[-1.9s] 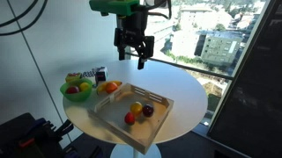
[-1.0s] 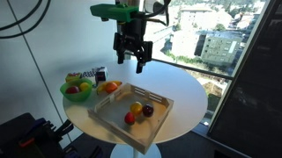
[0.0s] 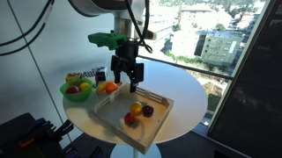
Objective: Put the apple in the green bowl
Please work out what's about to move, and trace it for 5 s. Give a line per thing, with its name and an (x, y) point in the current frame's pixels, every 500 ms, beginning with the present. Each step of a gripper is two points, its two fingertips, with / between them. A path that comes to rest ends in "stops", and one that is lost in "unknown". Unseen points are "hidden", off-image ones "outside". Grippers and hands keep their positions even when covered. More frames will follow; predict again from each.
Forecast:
gripper: (132, 92)/(118, 84) (136, 97)/(122, 88) (141, 103)/(127, 94) (143, 106)/(131, 96) (142, 107)/(131, 98) (142, 108)/(131, 100) (140, 108)/(130, 100) (140, 109)/(130, 101) (142, 111)/(131, 102) (141, 112)/(132, 105) (140, 111)/(132, 105)

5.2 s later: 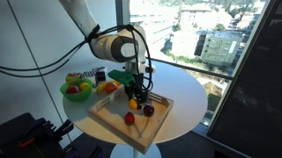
yellow apple: (134, 104) (130, 94) (121, 86) (111, 80) (99, 76) (89, 75) (84, 77) (82, 79) (81, 79) (80, 79) (78, 78)
gripper: (139, 109)/(131, 103) (136, 98)/(128, 94) (128, 90)/(119, 86) (117, 84)/(108, 82) (106, 79)/(95, 78) (97, 78)/(85, 78) (90, 79)/(79, 79) (89, 81)/(78, 81) (89, 81)/(78, 81) (89, 82)/(78, 82) (86, 80)/(74, 80)

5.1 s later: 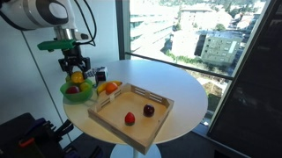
yellow apple: (78, 77) (78, 80) (78, 84) (82, 88) stops
gripper: (85, 79)/(74, 80) (85, 82)/(74, 82) (86, 86)/(75, 86) (88, 84)/(73, 85) (89, 80)/(74, 80) (87, 76)/(72, 75) (84, 75)/(71, 72) (84, 75)/(72, 71) (84, 75)/(72, 71) (84, 73)/(72, 69) (85, 67)/(74, 64)

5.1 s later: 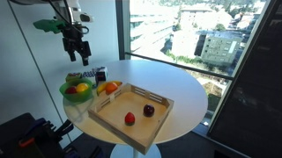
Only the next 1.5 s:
gripper: (86, 66)/(74, 62) (84, 59)/(74, 56) (80, 53)/(69, 50) (80, 52)/(69, 49)

